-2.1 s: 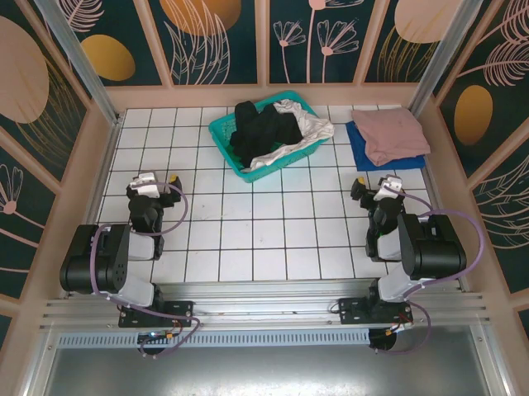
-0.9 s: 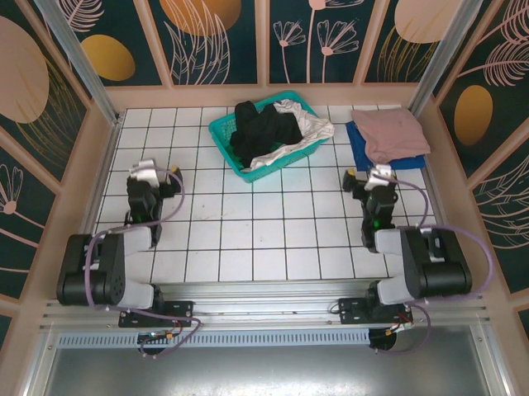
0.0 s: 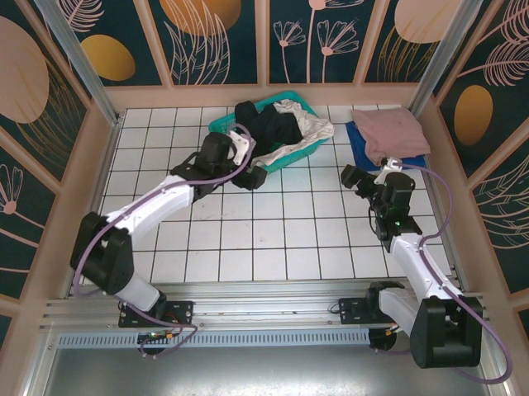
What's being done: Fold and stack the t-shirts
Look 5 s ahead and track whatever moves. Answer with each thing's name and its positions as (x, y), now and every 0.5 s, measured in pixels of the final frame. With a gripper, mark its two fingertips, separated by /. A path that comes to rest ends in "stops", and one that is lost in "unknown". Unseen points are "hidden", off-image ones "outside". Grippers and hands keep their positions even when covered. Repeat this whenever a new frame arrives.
teal plastic basket: (268, 136) (268, 136) (216, 140) (161, 144) (126, 145) stops
black t-shirt: (262, 132) (262, 132) (211, 137) (155, 142) (121, 145) (121, 147) (121, 150) (120, 147) (122, 111) (192, 118) (259, 159)
white t-shirt: (294, 134) (294, 134) (240, 130) (183, 125) (146, 123) (147, 127) (148, 132) (148, 132) (145, 133) stops
robot's left gripper: (237, 159)/(262, 171) (246, 165)/(259, 177) (231, 181)/(234, 184) (166, 169)/(170, 170) (151, 165)/(154, 166) (138, 158)/(162, 160) (104, 133)/(129, 120) (131, 129)/(131, 129) (89, 61)/(90, 60) (181, 19)/(181, 19) (187, 149)/(210, 136)
robot's right gripper: (349, 167)/(373, 176) (349, 176)/(373, 186) (353, 178)/(376, 189) (352, 181)/(375, 191) (352, 183)/(375, 194) (352, 182)/(376, 192) (349, 178)/(371, 188) (344, 179)/(366, 188) (333, 173)/(350, 179) (333, 170)/(348, 175) (320, 181)/(338, 188)

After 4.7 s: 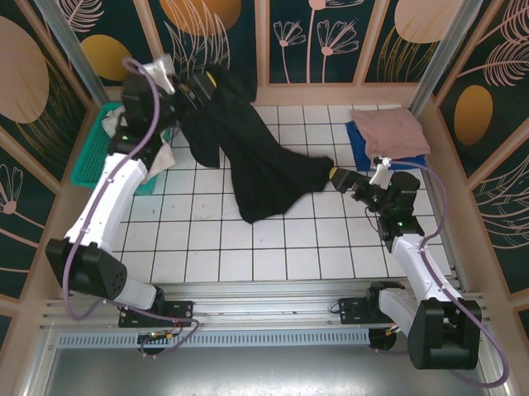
black t-shirt: (252, 148) (265, 167) (265, 164) (265, 161) (267, 162) (280, 180) (294, 197) (298, 208) (288, 206) (281, 202) (281, 203)
robot's left gripper: (195, 85)/(209, 76) (192, 174)/(216, 163) (192, 190)/(216, 181) (167, 186)/(192, 175) (176, 172)/(198, 161) (195, 173)/(195, 172) (149, 112)/(150, 111) (214, 208)/(228, 206) (258, 188)/(274, 191) (280, 185)/(289, 187) (258, 186)/(276, 187)
robot's right gripper: (332, 170)/(348, 175) (310, 197)/(331, 204) (270, 207)/(292, 204) (261, 222)/(272, 216) (293, 180)/(294, 180) (315, 166)/(316, 166) (347, 137)/(348, 137) (328, 151)/(329, 151) (279, 146)/(280, 146) (315, 152)/(334, 156) (311, 224)/(329, 230)

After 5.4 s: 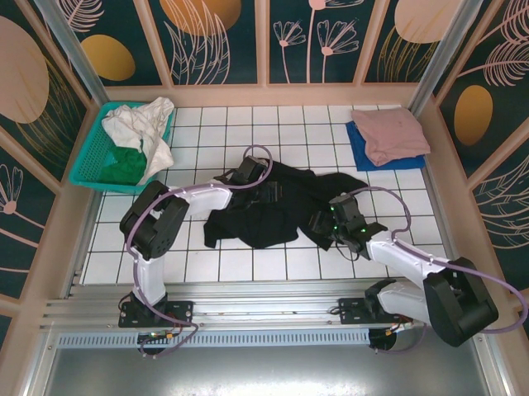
black t-shirt: (281, 204) (278, 202) (264, 197) (262, 198) (262, 198) (260, 193) (257, 188) (260, 145) (261, 110) (252, 162) (249, 169)
robot's left gripper: (259, 192)/(276, 192) (268, 187)/(269, 187) (223, 165)/(231, 164) (249, 204)/(269, 205) (285, 214)/(304, 220) (255, 168)/(255, 168) (203, 143)/(204, 143) (183, 99)/(183, 99) (181, 3)/(182, 3) (186, 148)/(189, 148) (176, 201)/(199, 193)
robot's right gripper: (315, 221)/(330, 228) (321, 222)/(322, 222) (323, 215)/(334, 220) (300, 217)/(310, 221) (329, 212)/(335, 217) (298, 226)/(307, 229) (224, 230)/(242, 227) (262, 159)/(263, 159) (315, 34)/(316, 33) (294, 193)/(314, 190) (291, 182)/(307, 184)

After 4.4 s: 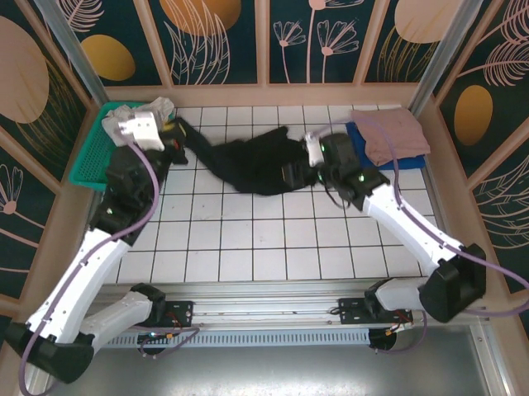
black t-shirt: (252, 161) (250, 167) (248, 174) (246, 181) (248, 178) (243, 170) (248, 150) (265, 126) (265, 175) (264, 183) (263, 177)
robot's left gripper: (176, 120)/(177, 120) (179, 200)/(200, 193) (174, 209)/(197, 200) (187, 213)/(207, 206) (198, 200)/(198, 200) (168, 156)/(168, 156) (177, 66)/(178, 66) (168, 68)/(169, 68) (174, 197)/(199, 189) (202, 170)/(227, 165) (193, 192)/(218, 187)
robot's right gripper: (286, 169)/(305, 164) (299, 194)/(316, 197) (267, 145)/(281, 146) (264, 158)/(272, 158) (278, 153)/(278, 153) (315, 138)/(316, 138) (343, 96)/(344, 96) (362, 94)/(362, 94) (350, 202)/(362, 207) (321, 185)/(336, 190) (320, 164)/(329, 167)

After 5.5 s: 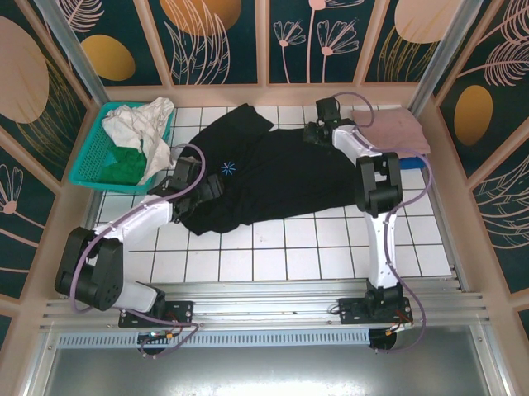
black t-shirt: (263, 172) (263, 172) (258, 172) (252, 171) (258, 174) (258, 174) (260, 174) (262, 175) (266, 177) (274, 180) (273, 183)
robot's left gripper: (190, 192)/(215, 184) (219, 146)/(242, 141) (201, 154)/(223, 147) (199, 153)/(221, 146) (204, 144)/(227, 136) (202, 170)/(225, 167) (218, 226)/(225, 225) (205, 212)/(209, 212) (233, 224)/(241, 224) (226, 201)/(227, 201) (207, 219)/(221, 219)
robot's right gripper: (308, 135)/(320, 138) (326, 180)/(341, 183) (331, 184)/(341, 187) (345, 176)/(345, 176) (354, 206)/(360, 210) (315, 178)/(327, 182) (314, 178)/(325, 182) (319, 179)/(331, 183) (320, 180)/(331, 185) (326, 186)/(338, 190) (326, 187)/(338, 192)

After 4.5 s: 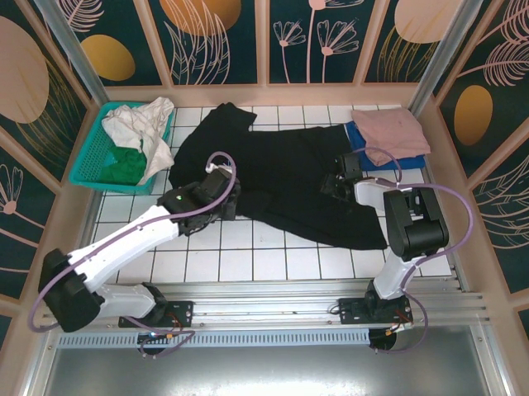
black t-shirt: (274, 180) (273, 183) (271, 186) (269, 188) (268, 191) (267, 194) (267, 195) (266, 196) (266, 196) (262, 192) (256, 187)
robot's left gripper: (226, 200)/(227, 201) (207, 219)/(221, 219) (228, 215)/(243, 216) (233, 212)/(233, 212) (234, 257)/(240, 258) (211, 248)/(235, 246) (223, 262)/(224, 262) (205, 270)/(215, 267) (203, 225)/(226, 218) (184, 187)/(202, 180) (178, 176)/(195, 169)
robot's right gripper: (326, 186)/(338, 190) (326, 187)/(338, 192) (323, 188)/(335, 192) (327, 187)/(339, 192) (329, 188)/(341, 192) (327, 189)/(340, 193) (325, 189)/(338, 194) (322, 187)/(335, 191) (321, 187)/(334, 191) (318, 179)/(331, 184) (315, 177)/(330, 183)

